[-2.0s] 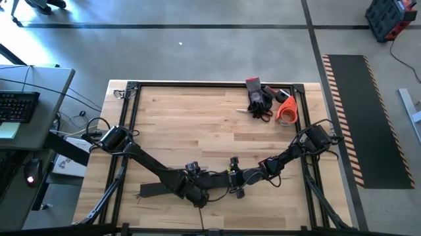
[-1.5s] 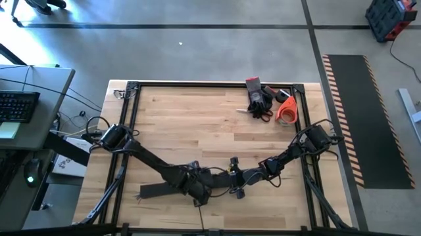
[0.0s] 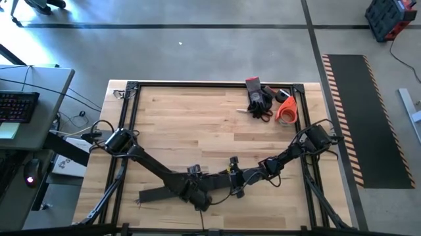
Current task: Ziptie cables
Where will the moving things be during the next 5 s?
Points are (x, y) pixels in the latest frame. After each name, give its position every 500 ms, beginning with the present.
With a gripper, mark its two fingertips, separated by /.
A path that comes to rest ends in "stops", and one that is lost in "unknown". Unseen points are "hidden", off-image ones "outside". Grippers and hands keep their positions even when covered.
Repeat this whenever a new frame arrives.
flat black duct cover: (185, 187) (185, 186) (184, 184) (184, 183) (184, 183) (184, 183) (185, 187) (190, 199) (191, 183) (178, 163) (179, 159)
black slotted cable duct with wires: (185, 188) (185, 187) (185, 185) (185, 183) (185, 181) (186, 180) (187, 179) (191, 184) stops
black zip tie: (200, 209) (201, 209) (200, 207) (196, 206) (195, 206) (197, 204) (202, 202) (213, 200) stops
robot's left gripper: (205, 179)/(207, 187) (203, 176)/(207, 184) (203, 176)/(206, 184) (201, 176)/(203, 182) (200, 174)/(201, 176) (201, 173)/(201, 173) (203, 180)/(203, 180) (215, 197)/(215, 197) (213, 176)/(213, 176) (198, 149)/(198, 149) (193, 141)/(195, 144)
robot's right gripper: (222, 185)/(220, 176) (222, 185)/(220, 177) (222, 185)/(220, 177) (222, 184)/(220, 176) (221, 183)/(220, 174) (222, 182)/(221, 168) (228, 170)/(229, 156) (238, 159)/(242, 145) (240, 158)/(244, 144) (235, 177)/(234, 161) (218, 179)/(214, 165)

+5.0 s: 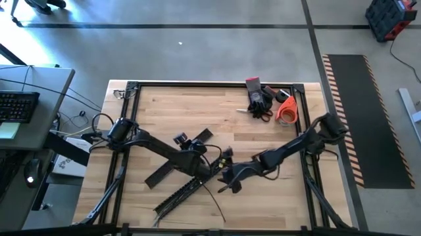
robot's left gripper: (193, 141)/(195, 144) (185, 153)/(190, 158) (190, 172)/(194, 178) (192, 176)/(195, 182) (192, 175)/(195, 181) (193, 176)/(195, 183) (193, 179)/(194, 183) stops
robot's right gripper: (218, 179)/(214, 165) (210, 174)/(203, 161) (206, 175)/(198, 164) (202, 167)/(200, 165) (204, 173)/(199, 168) (204, 166)/(198, 159) (202, 165)/(202, 164) (207, 168)/(207, 168) (212, 174)/(212, 174) (210, 172)/(206, 167) (208, 173)/(203, 167)

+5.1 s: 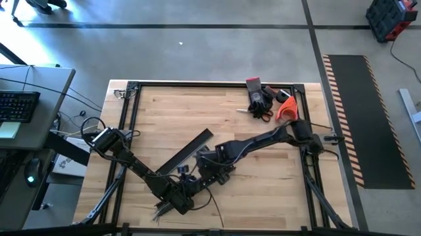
robot's right gripper: (207, 173)/(203, 167) (208, 172)/(204, 166) (209, 174)/(205, 168) (206, 165)/(203, 159) (205, 159)/(203, 153) (211, 178)/(207, 172) (207, 169)/(204, 163) (206, 167)/(203, 161) (205, 167)/(203, 161) (205, 166)/(203, 159) (206, 164)/(204, 157)

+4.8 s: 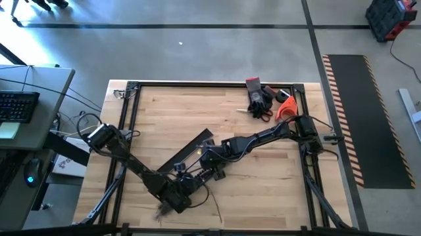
black slotted cable duct with wires: (194, 184) (197, 184) (199, 183) (199, 179) (201, 177) stops
black zip tie: (214, 201) (221, 192) (226, 186) (222, 189) (222, 192) stops
robot's left gripper: (195, 180)/(195, 184) (196, 176)/(197, 181) (200, 184)/(201, 188) (194, 180)/(195, 185) (193, 178)/(195, 183) (166, 167)/(173, 171) (165, 165)/(171, 169) (167, 167)/(167, 167) (176, 160)/(177, 160) (167, 160)/(172, 164) (172, 164)/(172, 164)
robot's right gripper: (205, 165)/(203, 159) (207, 164)/(205, 158) (209, 162)/(206, 156) (219, 161)/(215, 156) (225, 163)/(221, 157) (236, 170)/(233, 165) (239, 175)/(237, 169) (239, 175)/(236, 169) (224, 165)/(222, 159) (215, 169)/(212, 159) (216, 172)/(212, 161)

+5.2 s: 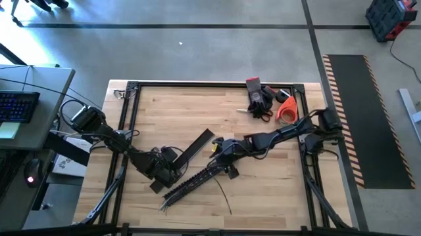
flat black duct cover: (182, 161) (182, 161) (182, 161) (184, 159) (185, 157) (186, 155) (192, 153) (195, 149) (193, 143) (190, 140) (189, 137)
robot's left gripper: (174, 163)/(174, 163) (178, 161)/(178, 161) (181, 162)/(182, 162) (181, 161)/(183, 167) (179, 156)/(182, 160) (177, 160)/(177, 160) (180, 158)/(180, 158) (189, 157)/(189, 157) (186, 153)/(189, 156) (183, 143)/(186, 145) (178, 140)/(181, 142)
robot's right gripper: (214, 170)/(210, 160) (205, 157)/(201, 149) (198, 152)/(197, 150) (201, 149)/(201, 149) (205, 152)/(205, 152) (206, 152)/(206, 152) (217, 126)/(217, 126) (235, 132)/(235, 132) (244, 142)/(244, 142) (243, 144)/(243, 144) (240, 145)/(240, 145)

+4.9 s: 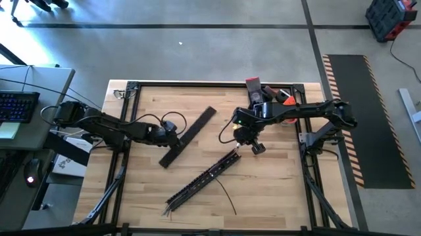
flat black duct cover: (188, 137) (194, 137) (201, 138) (206, 138) (206, 138) (204, 140) (199, 143) (193, 147) (189, 149) stops
robot's left gripper: (178, 140)/(181, 142) (185, 142)/(188, 145) (186, 132)/(187, 133) (205, 127)/(206, 129) (195, 135)/(196, 136) (189, 148)/(190, 150) (186, 153)/(187, 154) (182, 153)/(183, 155) stops
robot's right gripper: (241, 145)/(241, 145) (227, 150)/(227, 150) (233, 159)/(233, 159) (230, 162)/(229, 161) (217, 142)/(211, 131) (209, 142)/(201, 133) (206, 146)/(203, 136) (197, 149)/(192, 140) (195, 156)/(188, 145) (195, 156)/(189, 145) (192, 151)/(187, 140)

